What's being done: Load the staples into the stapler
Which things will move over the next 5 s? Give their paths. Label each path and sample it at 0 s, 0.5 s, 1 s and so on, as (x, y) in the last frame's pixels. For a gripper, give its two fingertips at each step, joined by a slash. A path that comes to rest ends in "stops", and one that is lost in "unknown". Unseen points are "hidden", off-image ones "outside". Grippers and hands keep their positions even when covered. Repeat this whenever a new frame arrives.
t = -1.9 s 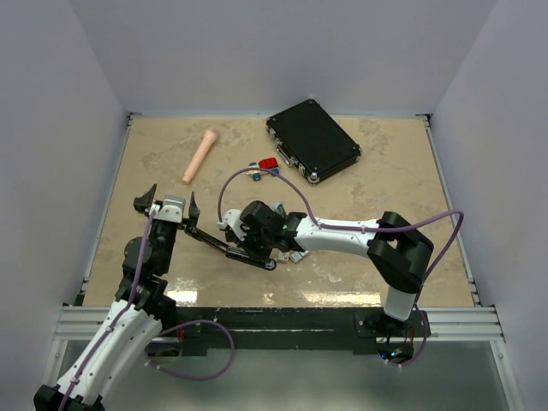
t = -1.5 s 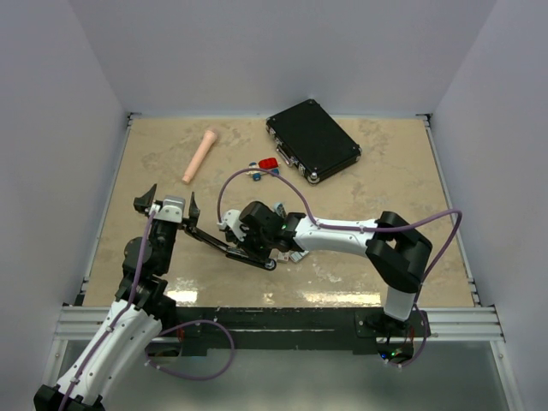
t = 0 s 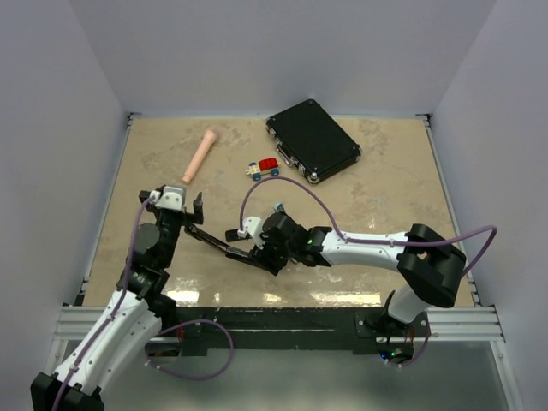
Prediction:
robot's left gripper: (166, 185)/(199, 192) (169, 204)/(198, 200) (170, 216)/(195, 206) (182, 218)/(203, 209) (195, 210)/(203, 208) (210, 211)/(219, 213) (219, 210)/(229, 212) (232, 215)/(244, 218) (222, 214)/(237, 216) (177, 210)/(196, 206) (149, 202)/(172, 198)
robot's right gripper: (262, 267)/(268, 251) (266, 264)/(271, 255) (264, 260)/(266, 256) (259, 258)/(261, 255) (258, 257)/(259, 253) (257, 253)/(259, 249) (254, 253)/(256, 249) (248, 250)/(250, 247) (242, 248)/(245, 243) (242, 257)/(254, 239) (228, 243)/(240, 225)

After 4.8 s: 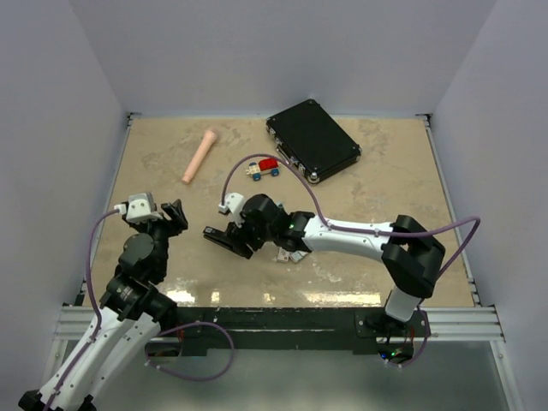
robot's left gripper: (156, 204)/(178, 199) (148, 201)/(172, 197) (150, 200)/(174, 197) (152, 200)/(176, 197) (153, 200)/(177, 197) (153, 200)/(178, 197) (155, 198)/(179, 196) (164, 190)/(188, 189) stops
robot's right gripper: (236, 248)/(248, 230) (238, 249)/(246, 235) (238, 248)/(245, 237) (239, 245)/(243, 238) (238, 248)/(243, 241) (239, 246)/(244, 239) (248, 241)/(260, 226) (291, 245)/(302, 237) (296, 248)/(301, 245) (296, 250)/(301, 247) (299, 251)/(305, 248)

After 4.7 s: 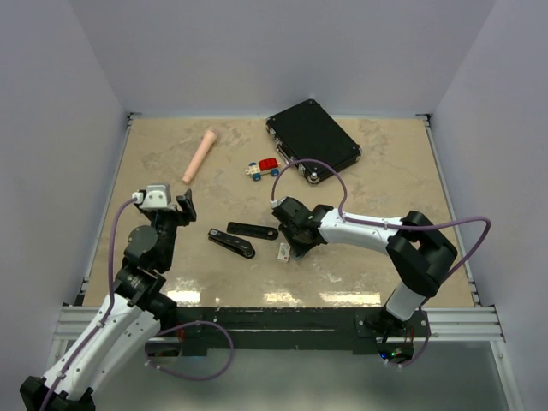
robot's right gripper: (298, 250)/(303, 247) (298, 252)/(303, 248) (297, 252)/(300, 250) (295, 245)/(297, 243) (297, 222)/(299, 219) (298, 226)/(300, 223) (298, 231)/(299, 229) stops

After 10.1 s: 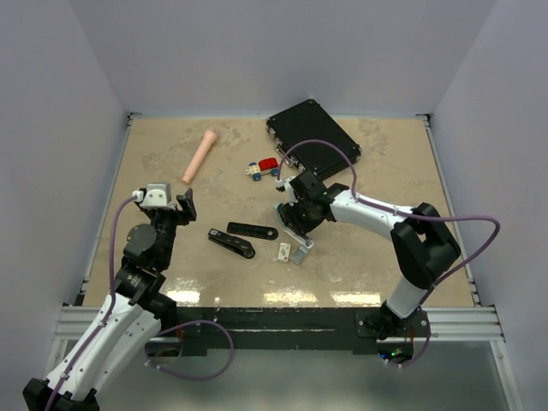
robot's left gripper: (166, 188)/(190, 188) (176, 187)/(199, 189) (209, 193)/(229, 198) (233, 190)/(250, 196) (256, 189)/(270, 197) (268, 190)/(279, 201) (279, 193)/(283, 198) (280, 209)/(284, 215) (278, 211)/(287, 220) (272, 210)/(284, 223) (225, 191)/(245, 199)
robot's right gripper: (297, 232)/(305, 227) (300, 232)/(309, 227) (299, 240)/(309, 235) (301, 240)/(309, 236) (301, 244)/(304, 243) (292, 238)/(296, 236) (291, 238)/(295, 236) (289, 240)/(293, 238) (289, 241)/(292, 239) (287, 236)/(292, 233) (286, 241)/(302, 232)

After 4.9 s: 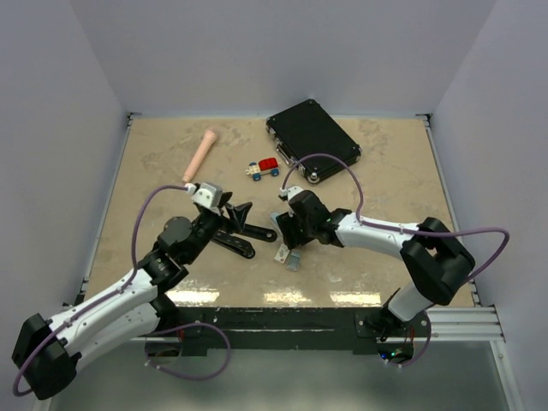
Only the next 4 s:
light blue stapler: (283, 228) (283, 228) (283, 228) (283, 228) (283, 228) (284, 228) (285, 228) (309, 219) (313, 218)
robot's left gripper: (232, 193)/(251, 202) (184, 186)/(209, 191) (178, 189)/(204, 192) (177, 188)/(204, 192) (178, 188)/(204, 192) (177, 188)/(203, 192) (177, 188)/(203, 192) (177, 188)/(203, 192) (154, 192)/(188, 187)
robot's right gripper: (285, 241)/(301, 233) (278, 222)/(293, 213) (285, 230)/(293, 224) (287, 230)/(290, 228) (283, 227)/(288, 224) (272, 225)/(290, 213) (280, 234)/(290, 227) (307, 223)/(315, 220) (316, 190)/(343, 186)

